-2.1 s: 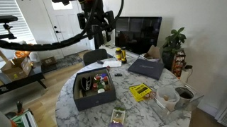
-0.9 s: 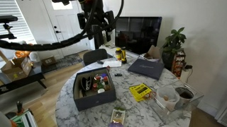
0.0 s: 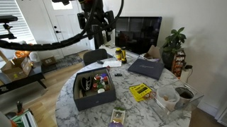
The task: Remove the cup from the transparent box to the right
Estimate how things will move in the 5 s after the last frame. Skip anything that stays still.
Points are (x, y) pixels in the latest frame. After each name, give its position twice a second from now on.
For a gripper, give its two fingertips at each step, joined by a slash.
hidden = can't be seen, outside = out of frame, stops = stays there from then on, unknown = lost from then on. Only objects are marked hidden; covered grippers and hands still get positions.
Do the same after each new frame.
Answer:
gripper: (109, 41)/(92, 40) (109, 41)/(92, 40) (109, 41)/(92, 40) (109, 41)/(92, 40) (109, 41)/(92, 40) (109, 41)/(92, 40) (109, 41)/(92, 40) (109, 41)/(92, 40) (109, 41)/(92, 40) (109, 41)/(92, 40) (98, 49)/(84, 47)

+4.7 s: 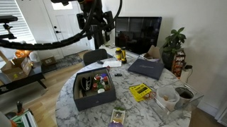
gripper: (108, 41)/(91, 40) (96, 54)/(84, 52) (121, 51)/(111, 50) (130, 55)/(120, 53) (132, 55)/(122, 53) (160, 71)/(146, 67) (163, 77)/(149, 72) (165, 88)/(150, 82) (166, 93)/(152, 86) (165, 92)/(156, 88) (161, 94)/(160, 93)

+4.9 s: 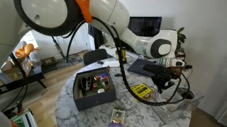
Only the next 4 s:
translucent plastic cup: (170, 98) (171, 91) (163, 73) (132, 75) (128, 72) (118, 65) (122, 62) (123, 67) (123, 67)
gripper: (161, 94)/(160, 93) (162, 86)/(161, 85) (156, 65)/(155, 65) (123, 70)/(123, 70) (120, 70)/(119, 70) (111, 63)/(111, 64) (116, 60)/(116, 60) (119, 65)/(119, 65) (119, 64)/(118, 64)

